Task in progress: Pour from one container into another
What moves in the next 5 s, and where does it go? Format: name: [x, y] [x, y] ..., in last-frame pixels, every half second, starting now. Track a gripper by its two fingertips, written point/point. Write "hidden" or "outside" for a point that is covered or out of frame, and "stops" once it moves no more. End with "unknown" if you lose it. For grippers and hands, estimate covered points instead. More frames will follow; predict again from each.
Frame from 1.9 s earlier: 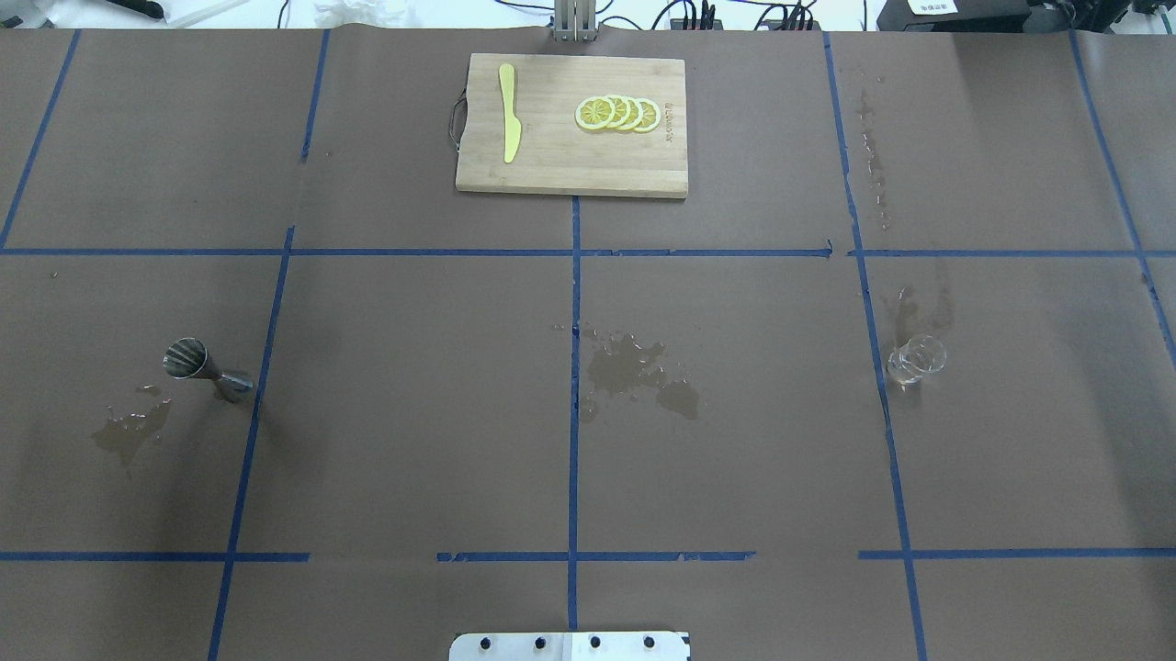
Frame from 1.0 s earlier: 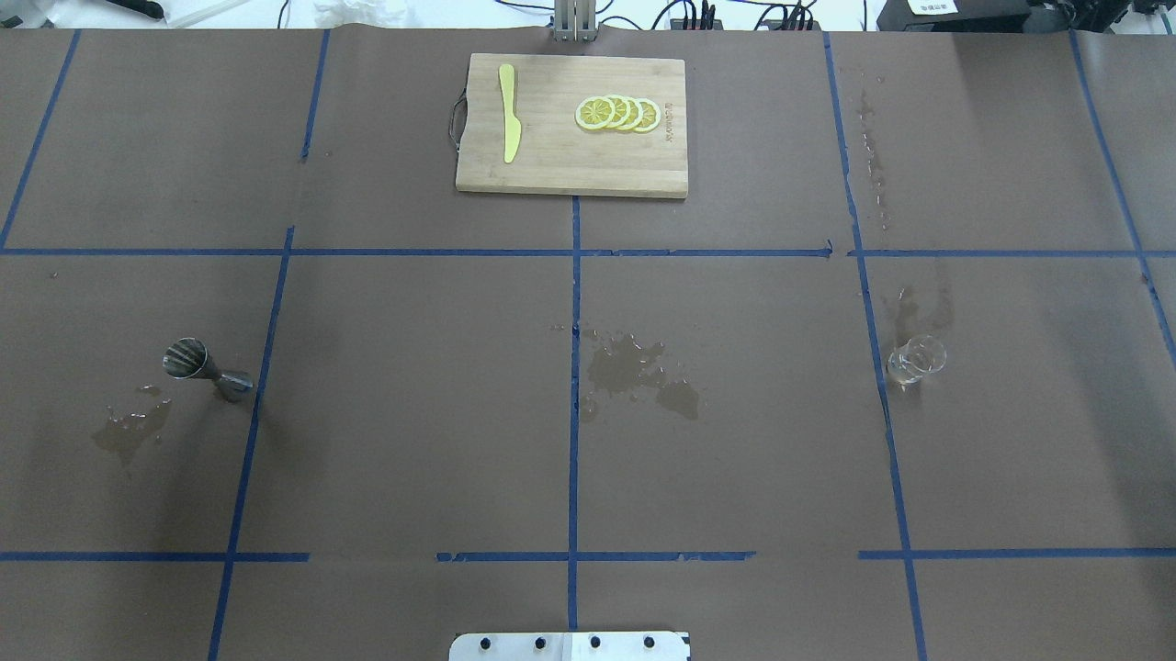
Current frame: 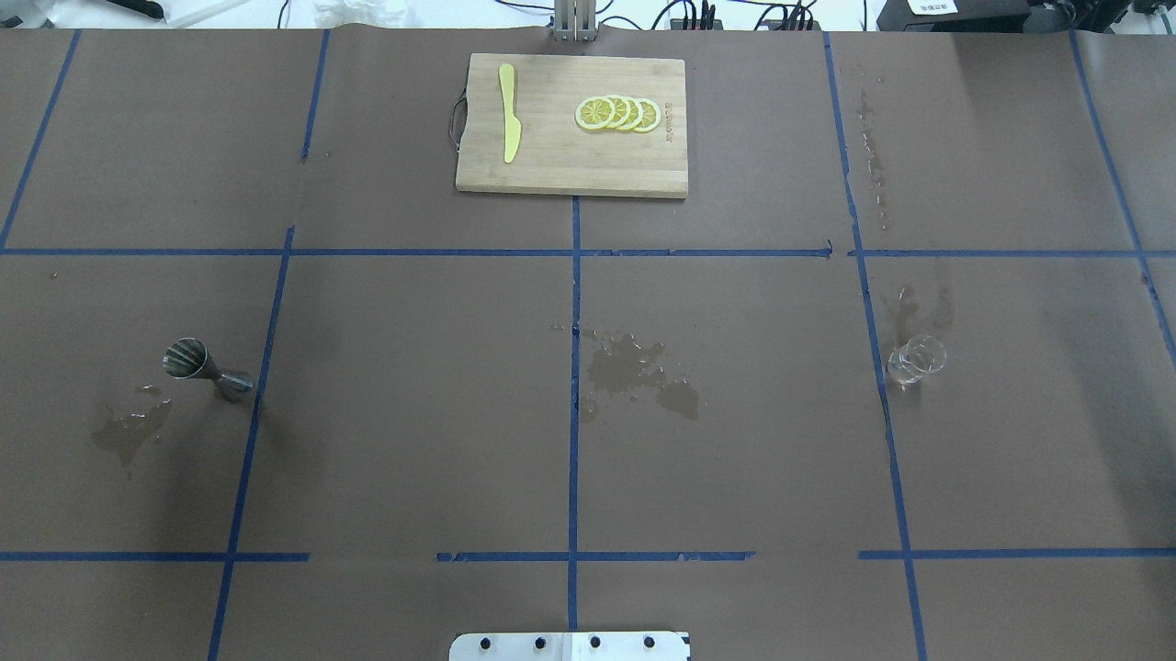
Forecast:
robot's left gripper: outside outside outside outside outside/[46, 215] [44, 245]/[108, 265] [70, 296]/[142, 309] [80, 326]/[156, 337] [147, 346]/[218, 358] [155, 354]/[225, 367] [161, 362]/[231, 375]

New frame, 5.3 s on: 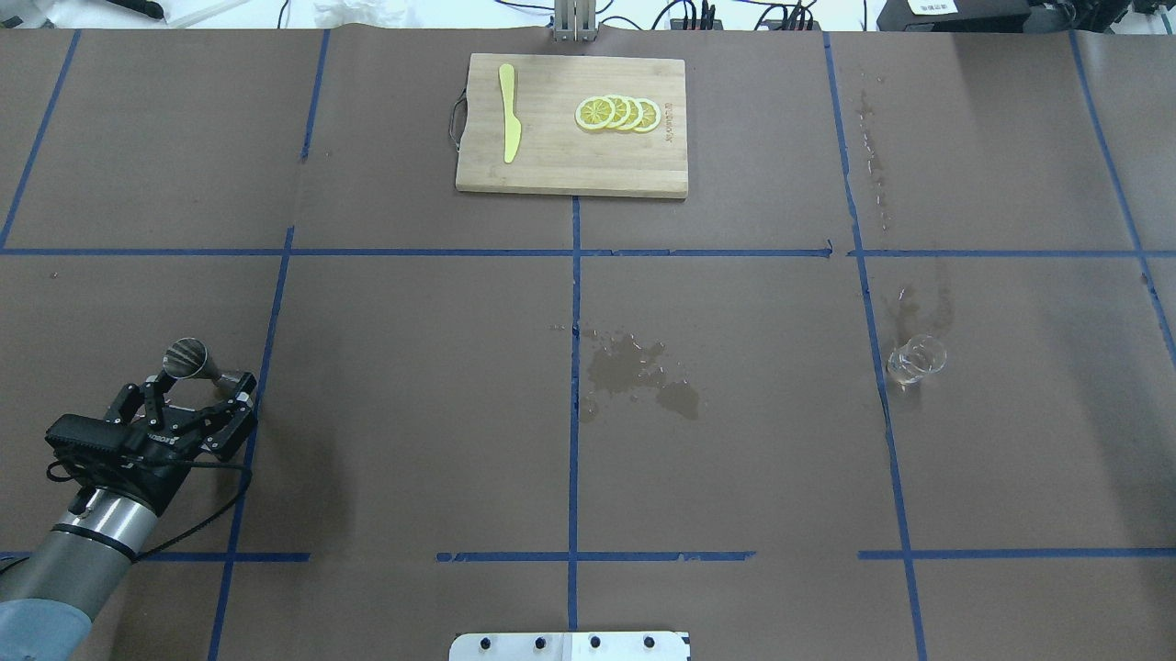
steel jigger: [206, 371] [206, 371] [206, 371] [206, 371] [206, 371] [206, 371] [201, 369] [197, 367] [190, 364] [186, 364] [197, 341]
robot's left gripper: [180, 366]/[248, 379] [184, 368]/[251, 381] [192, 373]/[252, 386] [210, 372]/[246, 380] [203, 370]/[239, 378] [202, 370]/[238, 377] [200, 370]/[234, 377] [203, 369]/[217, 372] [199, 363]/[213, 367] [198, 360]/[212, 368] [216, 335]/[226, 349]

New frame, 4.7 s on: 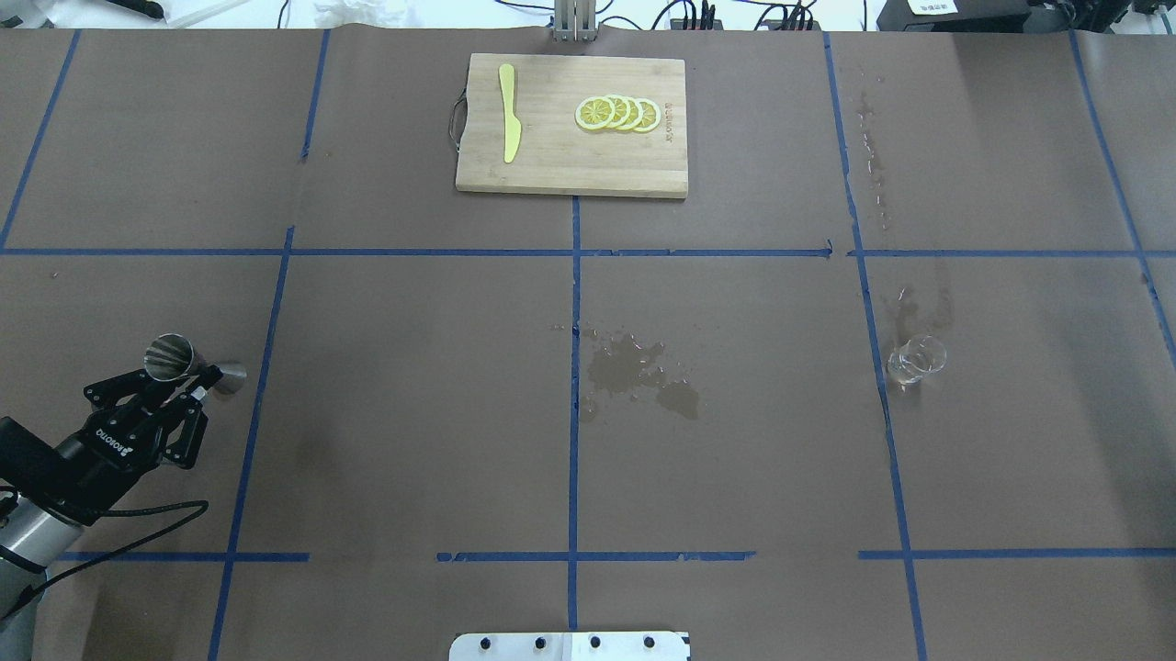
steel jigger: [191, 365] [201, 324] [293, 297] [394, 271] [497, 268] [563, 290] [576, 297] stops
robot's left gripper: [211, 357]/[224, 367] [216, 320]/[224, 336] [319, 281]/[322, 298] [432, 254]/[433, 270] [525, 280]/[527, 296] [576, 298]/[579, 314] stops
robot's right gripper: outside outside outside outside outside outside outside outside [1039, 269]/[1115, 275] [956, 282]/[1032, 291] [920, 304]/[997, 313]

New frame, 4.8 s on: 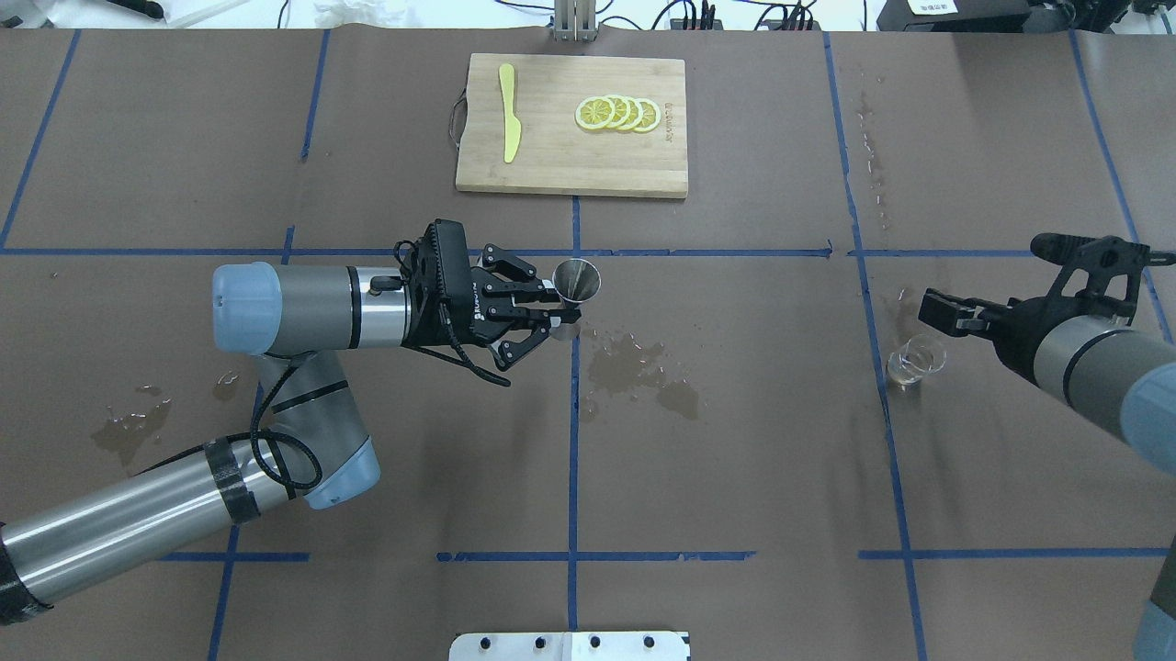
small clear glass cup: [917, 362] [917, 362] [917, 362] [917, 362] [917, 362] [917, 362] [918, 362] [919, 362] [921, 362] [909, 354] [899, 336]
robot's right gripper: [926, 297]/[1003, 306] [915, 316]/[990, 326] [910, 330]/[984, 339] [902, 339]/[975, 347] [894, 345]/[965, 353] [889, 349]/[960, 356] [883, 352]/[953, 359] [897, 349]/[937, 353] [898, 349]/[935, 352] [883, 341]/[920, 345] [868, 328]/[907, 326]

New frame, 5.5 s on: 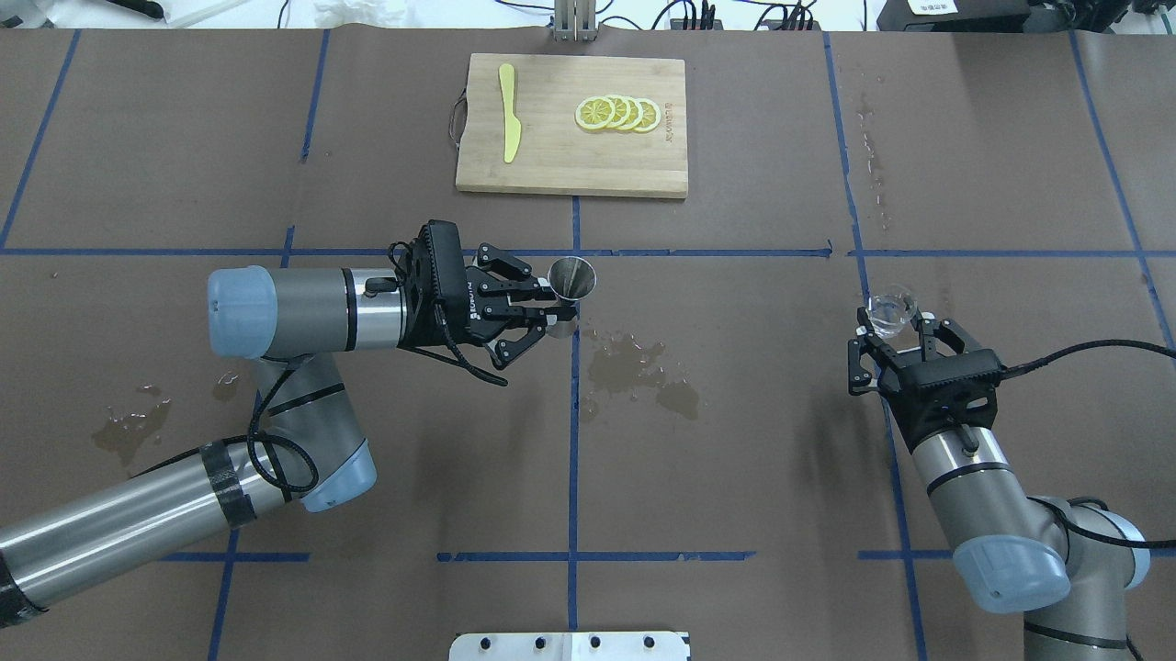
small clear glass cup: [888, 316] [810, 259] [744, 228] [713, 211] [685, 207] [663, 225] [644, 237] [631, 238] [625, 238] stops
robot's right gripper: [862, 306]/[903, 297] [792, 250]/[834, 237] [708, 212]/[751, 198] [687, 196]/[732, 178] [671, 209]/[713, 188] [653, 233]/[693, 211] [637, 242]/[675, 218] [621, 239]/[657, 215] [615, 239]/[649, 213] [614, 240]/[646, 215] [607, 247]/[637, 220]

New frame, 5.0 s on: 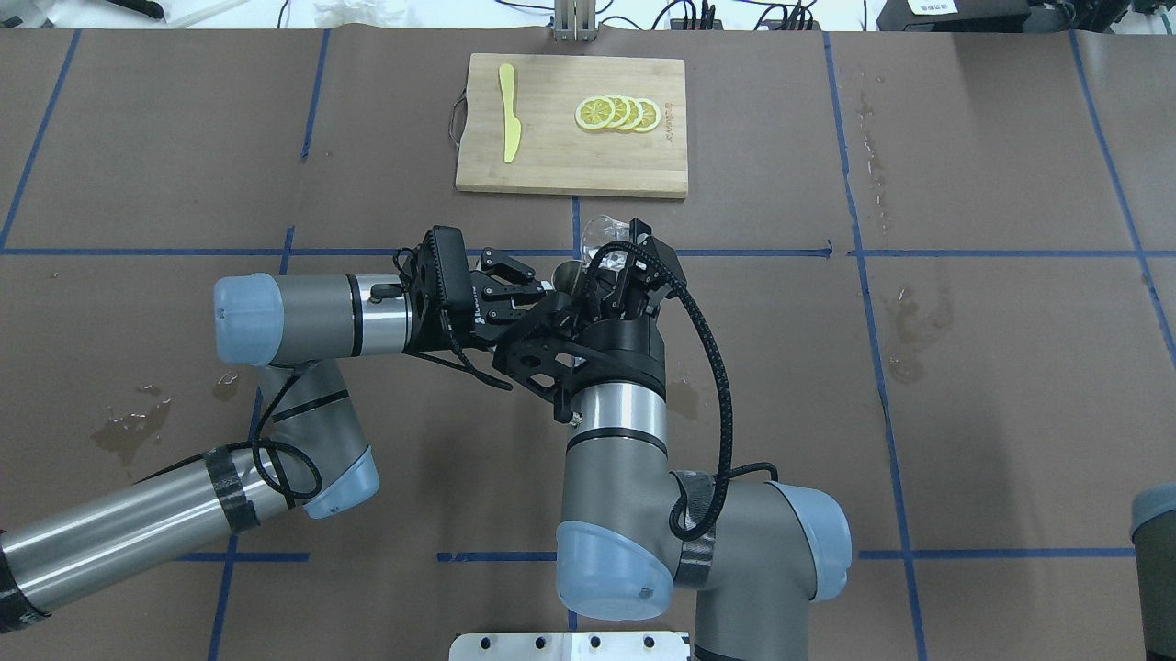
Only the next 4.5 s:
robot's right gripper: [607, 247]/[638, 220] [608, 251]/[634, 223] [611, 251]/[634, 221] [612, 250]/[632, 220] [612, 244]/[631, 213] [615, 234]/[634, 202] [615, 234]/[632, 202] [616, 232]/[630, 199] [617, 231]/[629, 198] [608, 226]/[620, 192]

